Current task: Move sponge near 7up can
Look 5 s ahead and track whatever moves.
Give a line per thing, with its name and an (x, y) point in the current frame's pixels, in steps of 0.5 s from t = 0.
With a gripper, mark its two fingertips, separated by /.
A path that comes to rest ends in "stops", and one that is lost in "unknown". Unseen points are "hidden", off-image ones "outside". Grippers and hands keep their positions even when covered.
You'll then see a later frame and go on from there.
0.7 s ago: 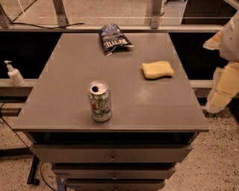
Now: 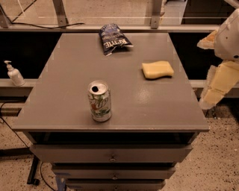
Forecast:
yellow sponge: (158, 70) (158, 70) (158, 70) (158, 70) (158, 69) (158, 67) (158, 67) (156, 69) (150, 73) (139, 89) (130, 99)
robot gripper: (204, 106)/(198, 45) (184, 96)/(184, 44) (168, 90)/(175, 47) (162, 83)/(175, 49) (160, 79)/(172, 54) (161, 76)/(167, 60) (162, 74)/(166, 62) (162, 75)/(165, 64) (158, 78)/(161, 66) (150, 94)/(150, 79) (140, 103)/(139, 87)

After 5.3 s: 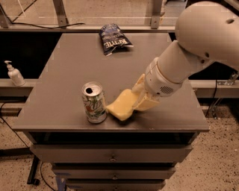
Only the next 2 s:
yellow sponge: (124, 105) (125, 105) (127, 108) stops
robot gripper: (134, 108)/(133, 91) (136, 109)/(133, 92) (138, 112)/(134, 93) (140, 120)/(135, 88) (146, 129)/(139, 75)

